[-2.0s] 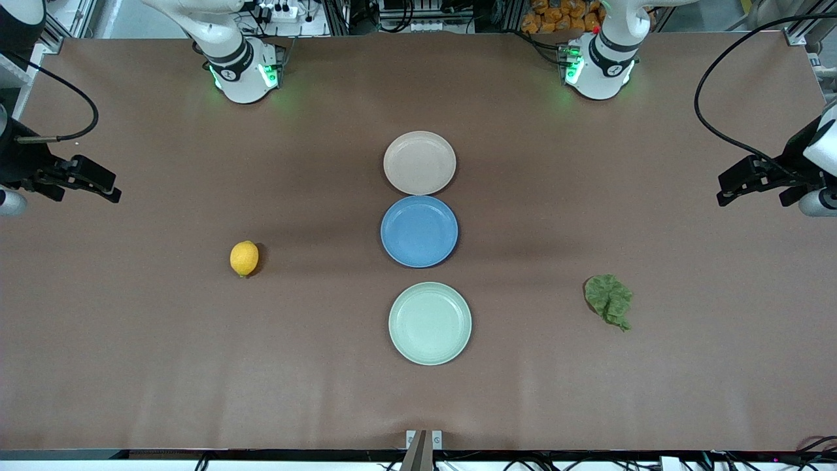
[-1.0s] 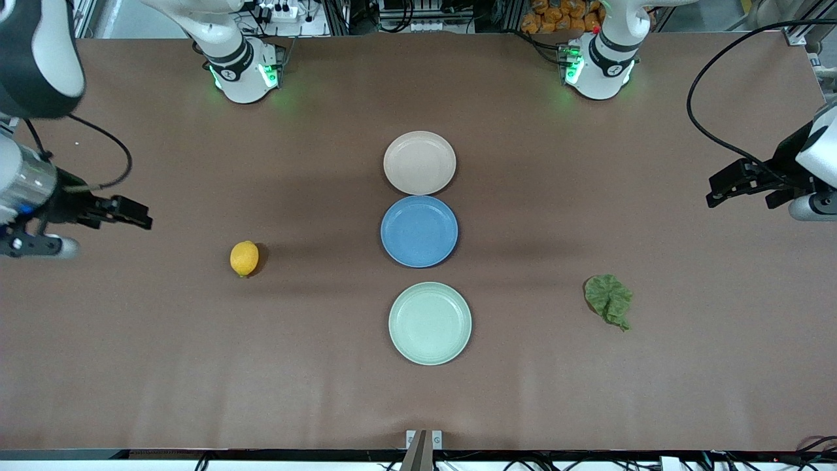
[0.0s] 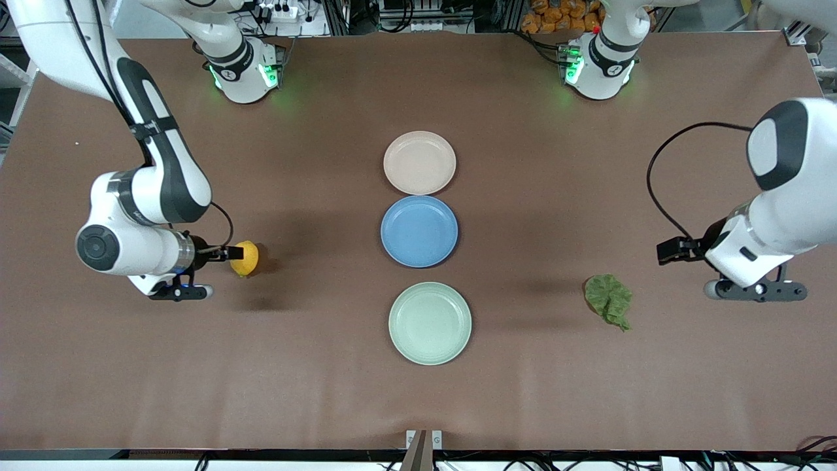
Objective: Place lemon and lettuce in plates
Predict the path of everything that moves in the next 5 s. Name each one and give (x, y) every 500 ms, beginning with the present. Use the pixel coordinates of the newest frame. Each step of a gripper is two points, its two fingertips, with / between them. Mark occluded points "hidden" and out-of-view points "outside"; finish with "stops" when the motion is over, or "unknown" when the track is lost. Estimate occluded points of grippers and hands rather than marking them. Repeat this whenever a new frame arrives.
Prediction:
yellow lemon: (245, 259) (245, 259) (245, 259) (245, 259) (245, 258) (258, 246) (303, 225) (369, 194) (408, 170) (417, 165) (417, 167)
green lettuce leaf: (608, 301) (608, 301) (608, 301) (608, 301) (608, 301) (608, 301) (608, 301) (607, 301) (611, 307) (610, 315) (577, 317)
robot's left gripper: (662, 260)/(710, 261) (645, 284)/(689, 285) (625, 303)/(665, 304) (613, 313)/(652, 314) (593, 316)/(630, 318) (596, 308)/(632, 309) (601, 304)/(636, 304) (597, 306)/(623, 307) (613, 313)/(614, 313) (612, 320)/(613, 320) (582, 324)/(583, 324)
robot's right gripper: (204, 256)/(239, 255) (221, 262)/(254, 261) (222, 259)/(254, 258) (232, 258)/(254, 258) (233, 258)/(254, 258) (246, 248)/(268, 248) (289, 225)/(312, 225) (361, 193)/(385, 195) (398, 163)/(421, 166) (403, 159)/(425, 162) (405, 158)/(427, 161)

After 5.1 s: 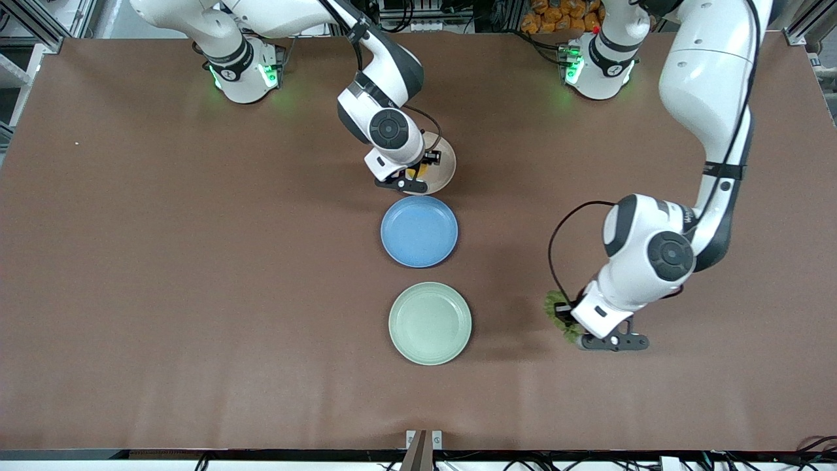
green lettuce leaf: (566, 317) (508, 317) (463, 324) (442, 324) (445, 322) stops
robot's left gripper: (566, 323)/(568, 323) (510, 322)/(511, 322) (466, 330)/(467, 329) (441, 328)/(443, 328) (432, 331)/(450, 326) (436, 331)/(470, 322) (493, 314)/(534, 305) (581, 277)/(627, 265) (648, 229)/(699, 220) (671, 218)/(722, 208) (694, 207)/(746, 195)
robot's right gripper: (404, 157)/(429, 160) (398, 162)/(431, 166) (351, 193)/(387, 194) (268, 223)/(306, 225) (171, 242)/(214, 243) (124, 236)/(171, 237) (86, 218)/(134, 221) (67, 196)/(122, 200) (68, 192)/(122, 197) (73, 189)/(124, 193) (80, 189)/(129, 193)

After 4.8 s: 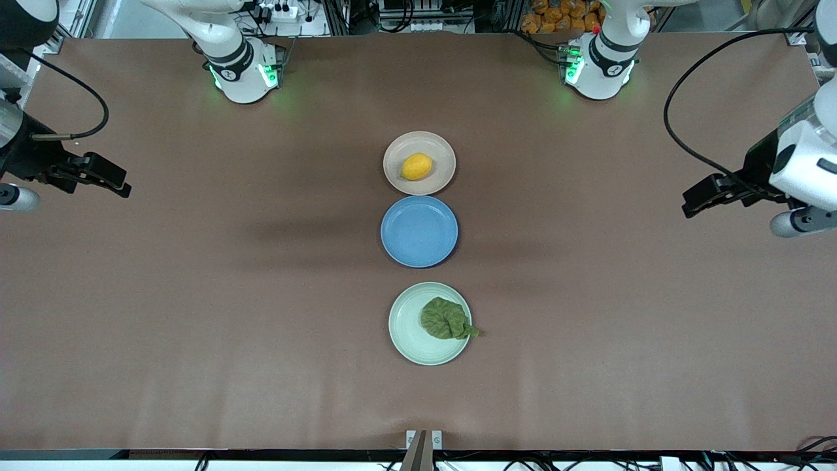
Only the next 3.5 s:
robot's left gripper: (688, 212)/(740, 201) (704, 195)/(756, 184) (715, 187)/(767, 177) (724, 187)/(774, 177) (728, 180)/(778, 170) (730, 176)/(781, 166) (729, 177)/(780, 167) (734, 176)/(788, 168)

